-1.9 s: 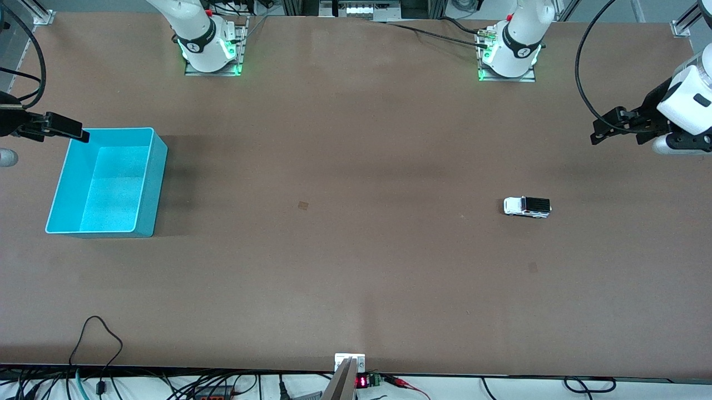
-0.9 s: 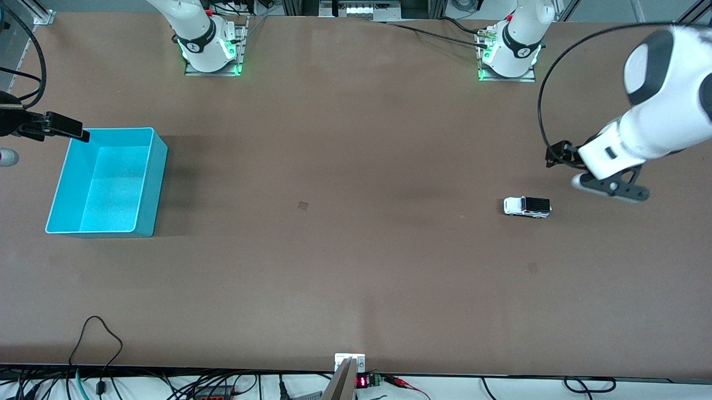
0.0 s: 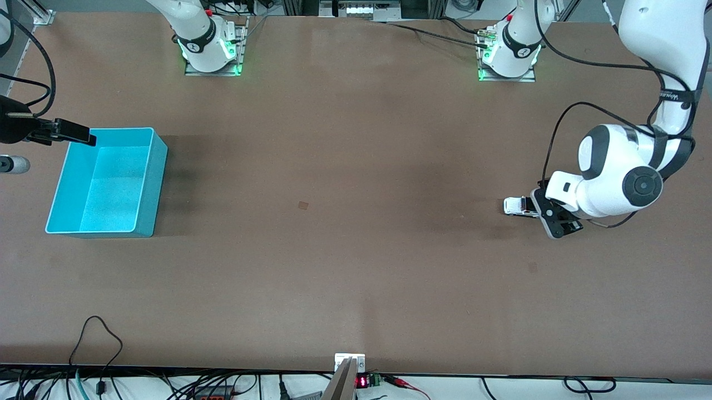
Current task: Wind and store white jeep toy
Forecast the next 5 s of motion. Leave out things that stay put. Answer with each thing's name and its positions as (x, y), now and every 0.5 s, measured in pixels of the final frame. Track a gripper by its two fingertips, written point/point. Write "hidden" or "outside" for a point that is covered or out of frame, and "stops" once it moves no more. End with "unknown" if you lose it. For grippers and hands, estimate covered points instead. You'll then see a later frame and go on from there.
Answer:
white toy jeep: (526, 207) (526, 207) (526, 207) (526, 208) (530, 209) (532, 209) (534, 208) (537, 207) (541, 206) (547, 206) (557, 206)
robot's left gripper: (538, 194)/(552, 222) (533, 190)/(540, 218) (528, 189)/(533, 216) (529, 200)/(529, 216) (531, 201)/(532, 217) (534, 199)/(536, 215) (533, 199)/(536, 214) (541, 198)/(544, 213) (545, 198)/(547, 213) (548, 198)/(549, 213) (559, 198)/(561, 213)

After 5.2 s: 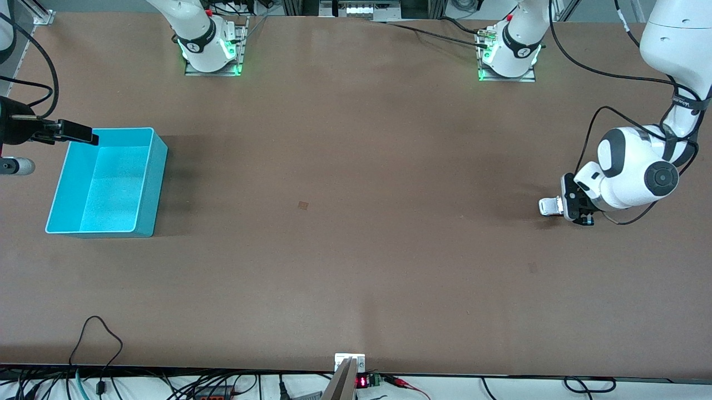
white toy jeep: (562, 207) (573, 206) (584, 206) (594, 206) (579, 205) (559, 205) (527, 204) (453, 204) (378, 203) (300, 202) (229, 201)
robot's left gripper: (564, 198)/(566, 213) (574, 198)/(576, 213) (590, 198)/(592, 214) (596, 198)/(597, 214) (599, 198)/(601, 214) (597, 192)/(597, 222) (599, 192)/(601, 224) (559, 197)/(565, 230) (533, 202)/(551, 234) (524, 208)/(558, 229) (569, 211)/(610, 219)

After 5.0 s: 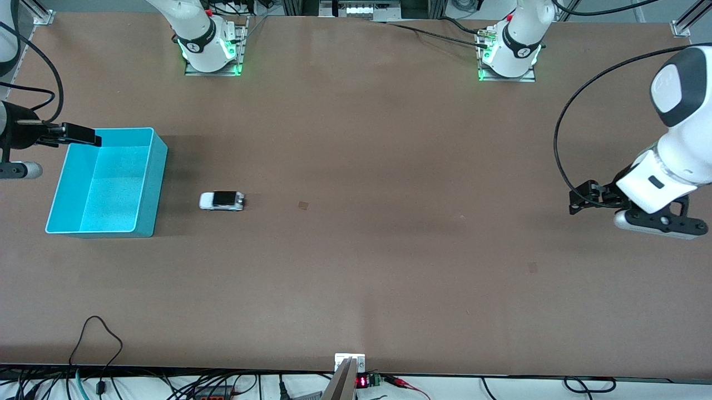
white toy jeep: (222, 201) (178, 200) (178, 200) (178, 200) (178, 200) (178, 200) (178, 200) (178, 200) (177, 201) (176, 203) (170, 204)
robot's left gripper: (571, 210)/(613, 217) (592, 186)/(633, 185) (600, 179)/(643, 178) (599, 178)/(642, 177) (600, 178)/(642, 177) (602, 177)/(644, 176) (604, 174)/(647, 173) stops
robot's right gripper: (60, 143)/(98, 142) (66, 146)/(104, 146) (85, 153)/(121, 145) (132, 166)/(161, 144) (155, 177)/(172, 150) (164, 194)/(173, 166) (174, 205)/(180, 177) (184, 208)/(188, 181) (189, 209)/(192, 190) (187, 209)/(190, 194) (177, 212)/(184, 198)

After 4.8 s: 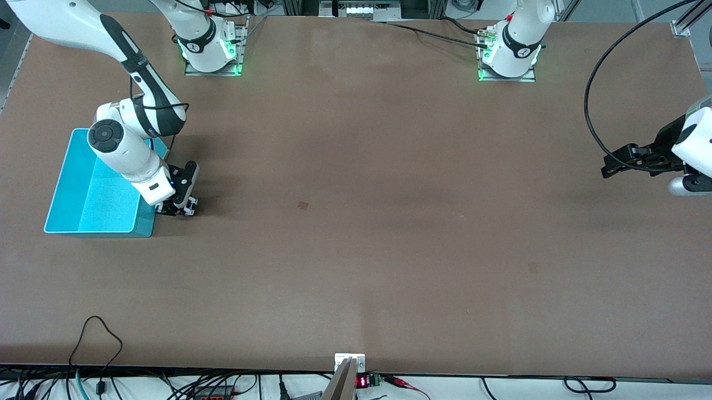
white toy jeep: (175, 206) (162, 202) (133, 193) (114, 183) (108, 172) (118, 171) (126, 174) stops
robot's right gripper: (182, 213)/(188, 198) (168, 212)/(177, 198) (140, 206)/(153, 193) (98, 190)/(117, 182) (90, 180)/(108, 178) (109, 184)/(125, 185) (112, 186)/(127, 187) (113, 186)/(128, 187) (112, 185)/(127, 186) (108, 185)/(129, 187) (86, 188)/(116, 190)

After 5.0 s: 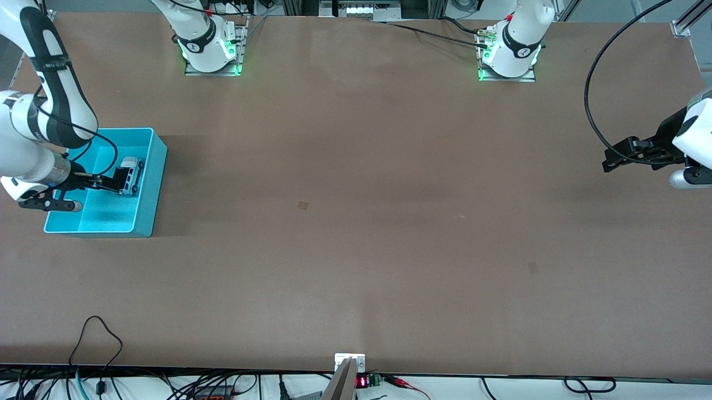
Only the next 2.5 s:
robot's right gripper: (87, 188)/(118, 190) (61, 176)/(96, 180) (36, 153)/(78, 156) (21, 132)/(66, 135) (37, 136)/(81, 137) (27, 136)/(73, 137)

